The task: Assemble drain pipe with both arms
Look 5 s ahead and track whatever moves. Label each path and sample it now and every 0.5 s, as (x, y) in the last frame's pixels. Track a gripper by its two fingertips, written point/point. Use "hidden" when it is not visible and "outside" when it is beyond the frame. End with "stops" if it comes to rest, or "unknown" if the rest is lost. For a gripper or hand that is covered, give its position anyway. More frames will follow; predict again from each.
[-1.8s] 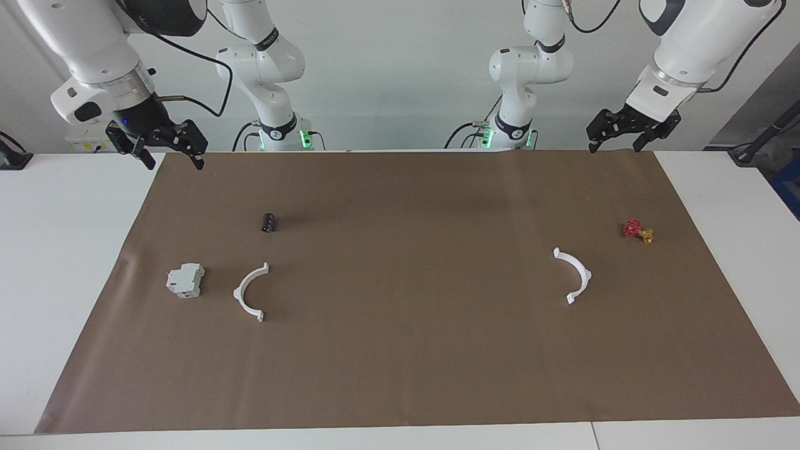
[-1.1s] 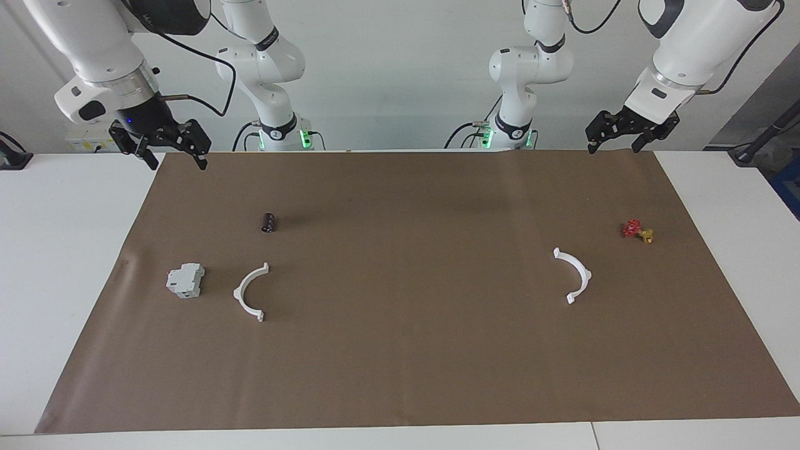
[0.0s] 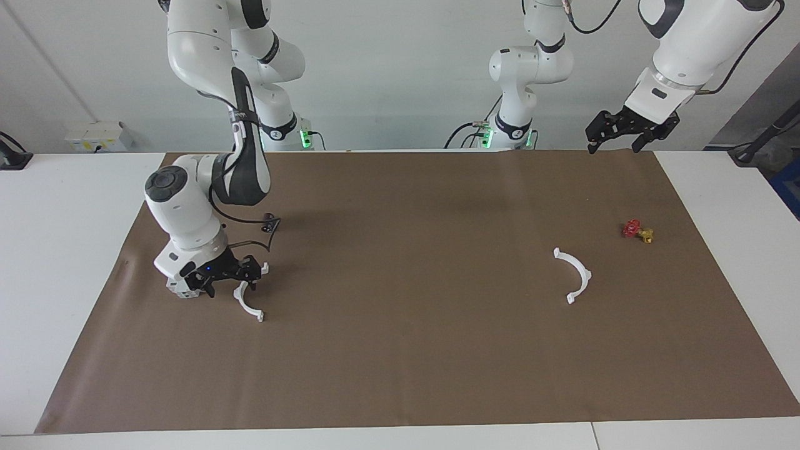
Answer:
white half-ring pipe clamp: (250, 291) (250, 291) (248, 290) (249, 290) (305, 276) (365, 265) (402, 265) stops
robot's left gripper: (595, 149)/(635, 148) (595, 149)/(635, 148) (595, 149)/(636, 148) (595, 149)/(636, 148) (595, 149)/(636, 148) (595, 150)/(636, 148) (595, 150)/(636, 148) (595, 150)/(636, 148) (595, 151)/(636, 149) (595, 151)/(636, 149) (594, 173)/(633, 171)
robot's right gripper: (213, 294)/(251, 288) (220, 295)/(255, 287) (229, 297)/(246, 293) (235, 296)/(243, 295) (282, 280)/(290, 280) (358, 261)/(366, 261) (387, 266)/(395, 266) (386, 270)/(394, 269) (387, 269)/(395, 269) (367, 268)/(401, 268) (279, 259)/(319, 261)

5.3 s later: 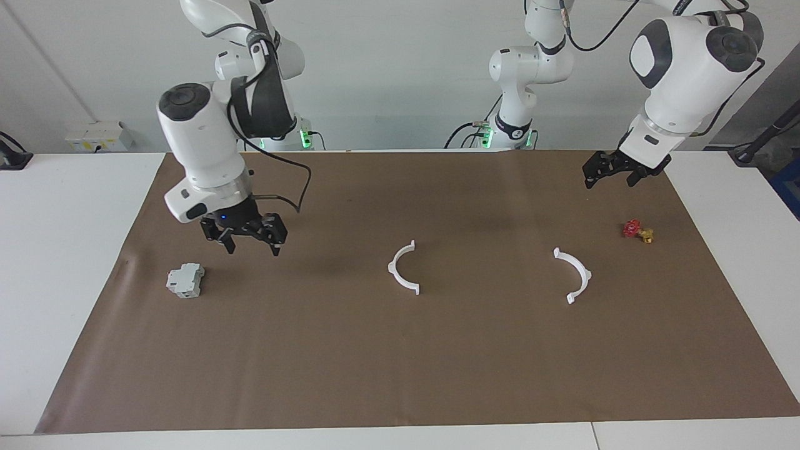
white half-ring pipe clamp: (575, 274) (575, 274) (575, 274) (575, 274) (575, 274) (575, 274) (573, 275) (566, 279) (534, 269) (512, 267) (474, 271)
robot's left gripper: (590, 193)/(628, 191) (580, 234)/(615, 230) (580, 256)/(612, 251) (577, 273)/(608, 268) (575, 278)/(603, 272) (576, 279)/(599, 275) (583, 279)/(590, 278) (578, 278)/(585, 277) (543, 270)/(551, 270) (512, 268)/(519, 268) (484, 275)/(491, 275)
robot's right gripper: (212, 243)/(254, 246) (165, 189)/(208, 194) (164, 182)/(208, 184) (165, 176)/(209, 177) stops

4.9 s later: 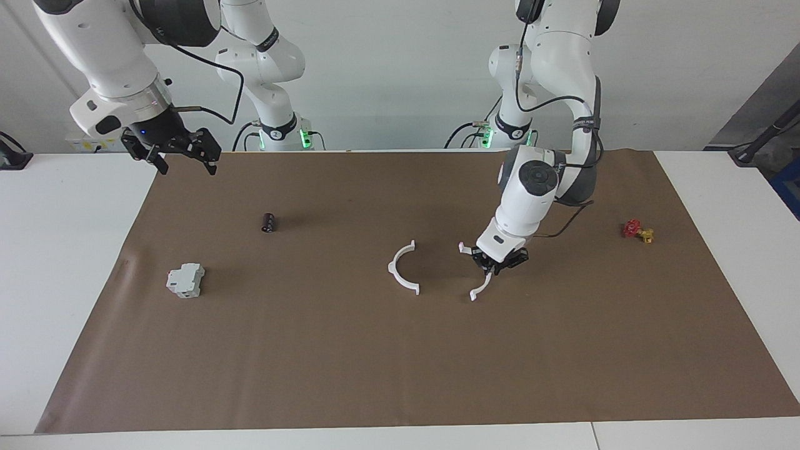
white half-ring pipe clamp: (479, 270) (461, 272) (449, 269) (440, 268) (438, 270) stops
robot's left gripper: (488, 272)/(495, 273) (471, 275)/(478, 275) (456, 270)/(463, 270) (447, 269)/(455, 269) (446, 272)/(453, 271) stops

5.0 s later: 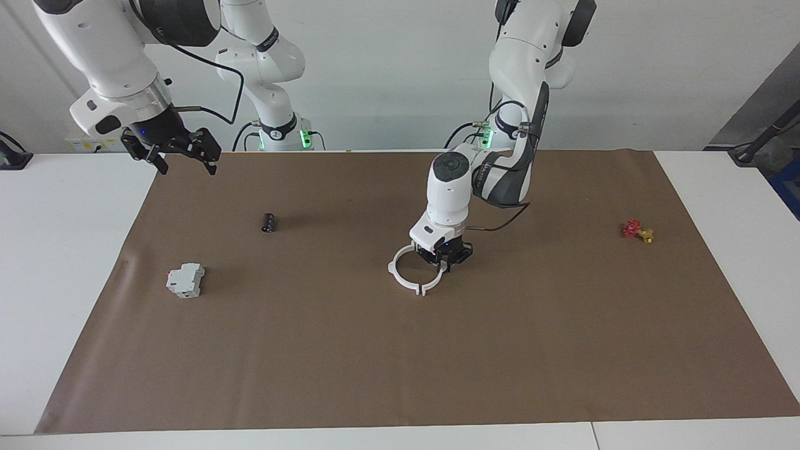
robot's left gripper: (440, 270)/(447, 270) (439, 270)/(447, 270) (438, 270)/(446, 270) (438, 270)/(446, 270) (426, 268)/(453, 269) (423, 267)/(456, 268) (431, 269)/(466, 268) (480, 252)/(518, 248) (558, 238)/(598, 232) (610, 225)/(650, 219) (630, 216)/(670, 209)

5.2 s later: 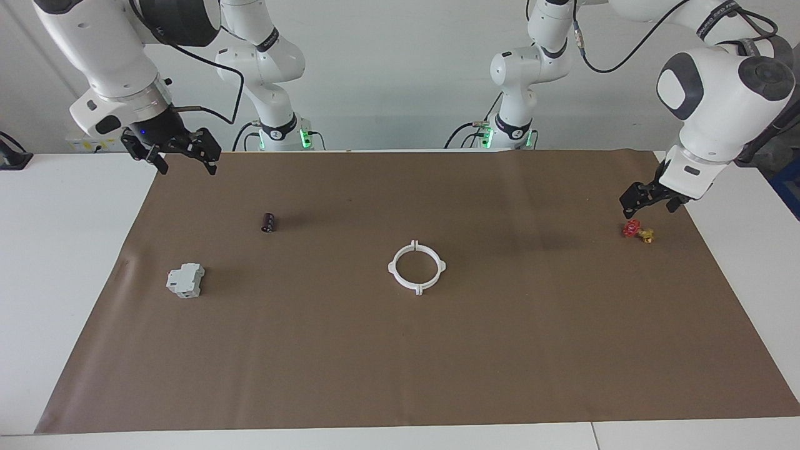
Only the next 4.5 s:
robot's left gripper: (630, 214)/(671, 208) (635, 182)/(676, 178) (627, 169)/(671, 169) (641, 165)/(680, 167) (618, 169)/(658, 171) (587, 174)/(628, 175) (595, 167)/(636, 167) stops

